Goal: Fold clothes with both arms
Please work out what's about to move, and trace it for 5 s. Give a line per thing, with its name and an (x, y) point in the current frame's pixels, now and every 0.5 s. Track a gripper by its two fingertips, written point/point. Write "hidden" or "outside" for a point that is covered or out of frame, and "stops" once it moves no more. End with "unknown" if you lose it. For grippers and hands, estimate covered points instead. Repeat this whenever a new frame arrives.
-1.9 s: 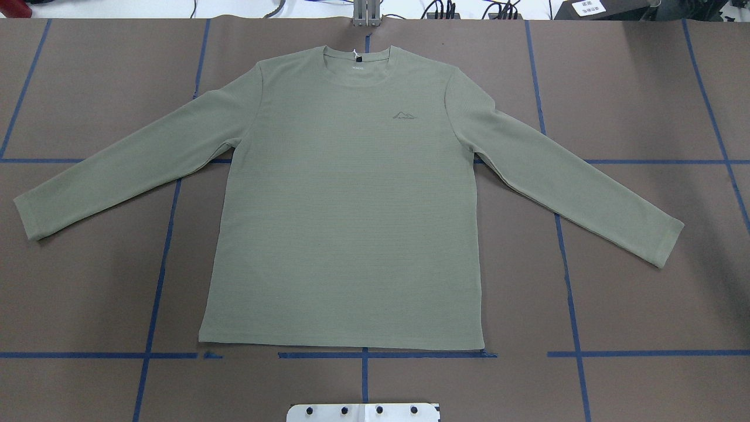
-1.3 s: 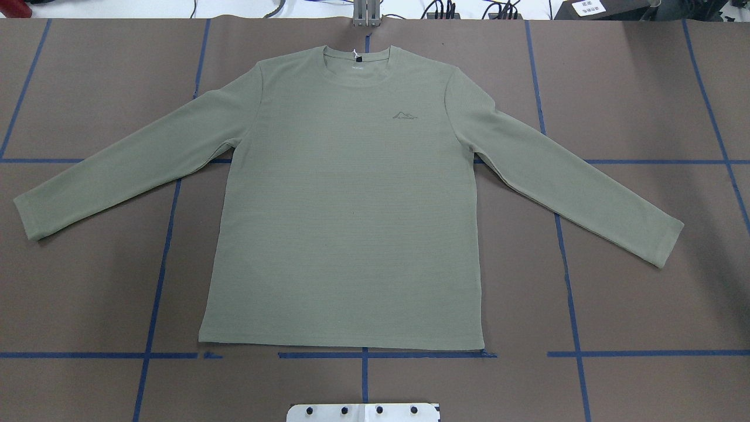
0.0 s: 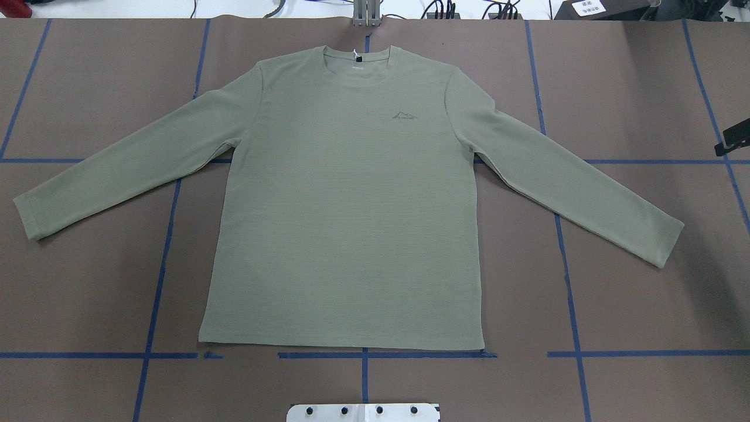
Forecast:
robot's right gripper: (716, 153)/outside (667, 172)/(707, 182) (661, 187)/(700, 198) (666, 194)/(704, 204) (668, 196)/(705, 205) (664, 204)/(701, 213) (663, 211)/(697, 219) (662, 215)/(694, 222) (663, 217)/(691, 223) (667, 220)/(685, 224) (674, 222)/(675, 222)

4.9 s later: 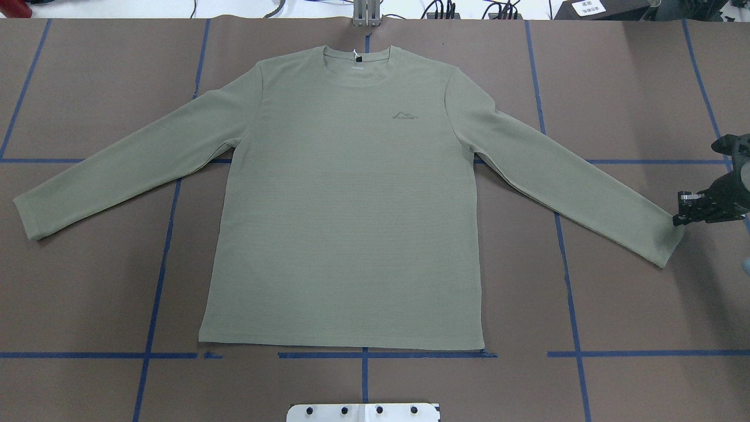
green long-sleeve shirt: (348, 198) (348, 198) (344, 198) (329, 197) (321, 198) stops
robot's left gripper: outside outside outside outside outside outside outside outside outside outside outside/(18, 141)
robot's right gripper: (674, 222)/(677, 223) (665, 214)/(666, 214) (614, 181)/(615, 182) (491, 133)/(492, 134) (367, 122)/(369, 123) (287, 144)/(289, 144) (257, 156)/(258, 157) (244, 146)/(245, 147) (228, 134)/(252, 147) (226, 115)/(266, 139) (331, 102)/(370, 130)

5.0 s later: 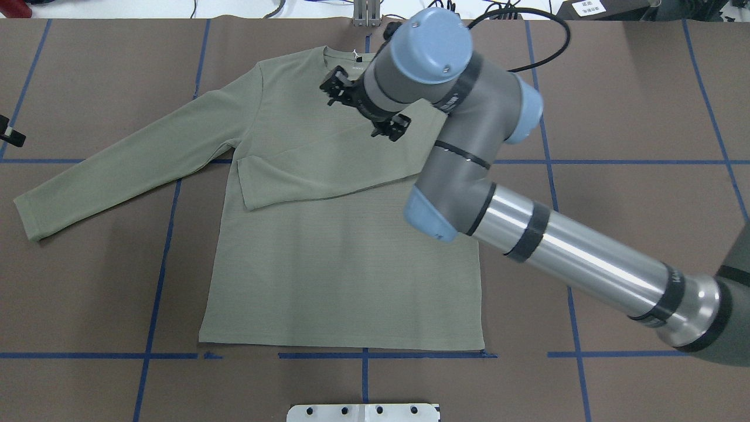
robot's left gripper: outside/(19, 142) (8, 168)/(41, 169) (14, 188)/(42, 189) (8, 193)/(35, 194) (8, 195)/(33, 196) (10, 196)/(32, 197) (10, 197)/(32, 198) (10, 198)/(32, 199) (13, 199)/(32, 200) (17, 204)/(25, 204) (37, 201)/(37, 201)
robot's right gripper: (333, 102)/(372, 130) (455, 83)/(493, 111) (490, 88)/(528, 112) stops

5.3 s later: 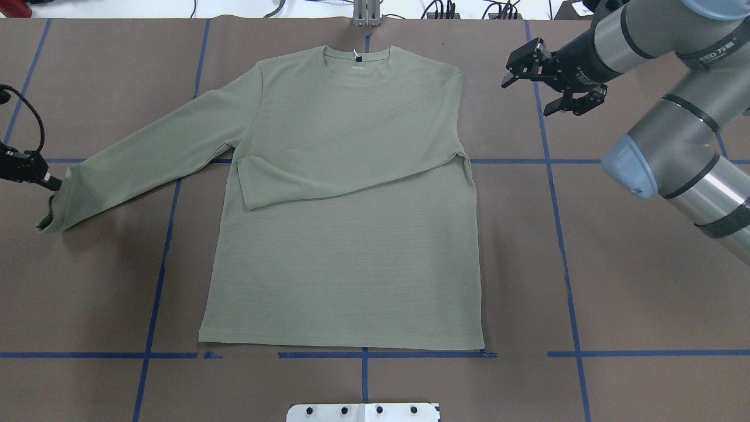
green long-sleeve shirt: (323, 199) (335, 200) (345, 203) stops
robot's left gripper: (60, 186)/(61, 186) (165, 143)/(166, 143) (319, 116)/(320, 115) (450, 137)/(450, 137) (474, 161)/(475, 161) (462, 164)/(494, 147) (392, 153)/(428, 139) (305, 153)/(339, 149) (293, 154)/(328, 151) stops
robot's right gripper: (506, 85)/(544, 111) (558, 88)/(597, 110) (594, 95)/(632, 116) (606, 96)/(642, 118) (608, 98)/(645, 120) (607, 98)/(644, 121) (563, 126)/(600, 154) (489, 216)/(527, 244) (464, 288)/(500, 318) (456, 321)/(490, 350) (455, 326)/(484, 351)

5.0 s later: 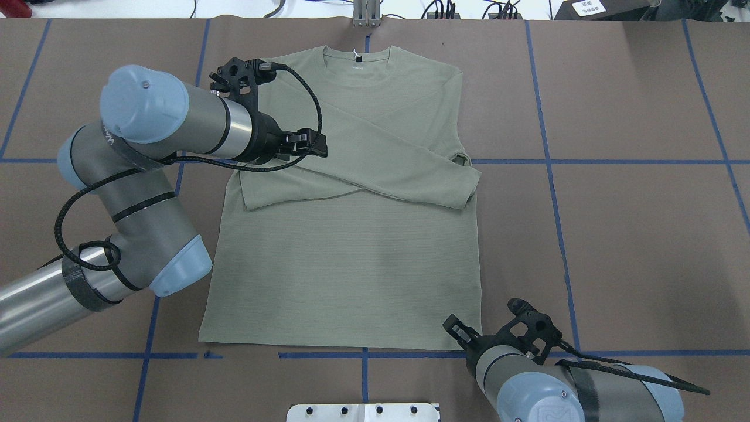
robot's left gripper: (291, 155)/(325, 152) (288, 156)/(322, 153) (287, 156)/(321, 153) (287, 156)/(321, 153) (287, 156)/(321, 153) (287, 157)/(322, 153) (253, 194)/(287, 186) (232, 263)/(267, 254) (217, 296)/(253, 285) (206, 321)/(240, 310) (197, 331)/(229, 321)
robot's right gripper: (455, 326)/(484, 351) (462, 321)/(488, 344) (462, 323)/(487, 345) (461, 328)/(486, 349) (470, 335)/(478, 342) (477, 338)/(477, 338) (484, 338)/(485, 338) (492, 341)/(493, 341) stops

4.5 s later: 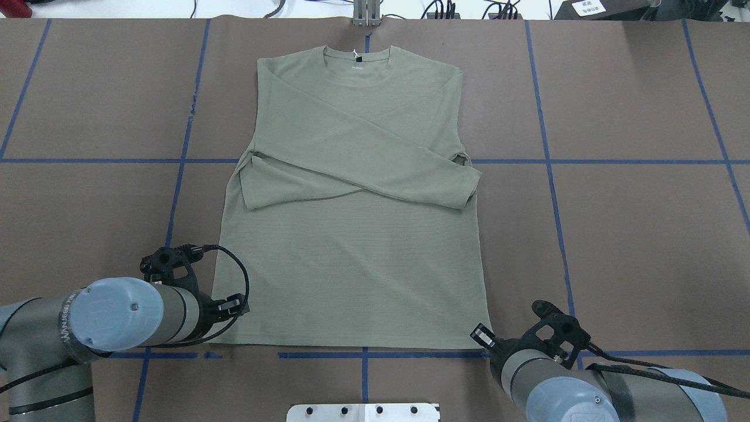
green long-sleeve shirt: (352, 206) (352, 206) (352, 206) (352, 207) (354, 209) (358, 222) (361, 222) (362, 207) (360, 185) (359, 162) (357, 149)
robot's left gripper: (206, 320)/(240, 309) (198, 330)/(230, 320) (197, 339)/(226, 330) (213, 336)/(213, 336) (215, 350)/(216, 350) (223, 371)/(223, 371) (230, 365)/(231, 365) (230, 283)/(231, 282) (234, 198)/(235, 198) (235, 146)/(236, 146) (237, 109)/(238, 108)
robot's right gripper: (491, 342)/(491, 342) (490, 342)/(491, 342) (491, 343)/(491, 343) (491, 343)/(491, 343) (492, 341)/(492, 342) (510, 356)/(511, 356) (518, 351)/(519, 351) (496, 297)/(496, 297) (487, 207)/(487, 207) (485, 148)/(485, 148) (485, 109)/(485, 109)

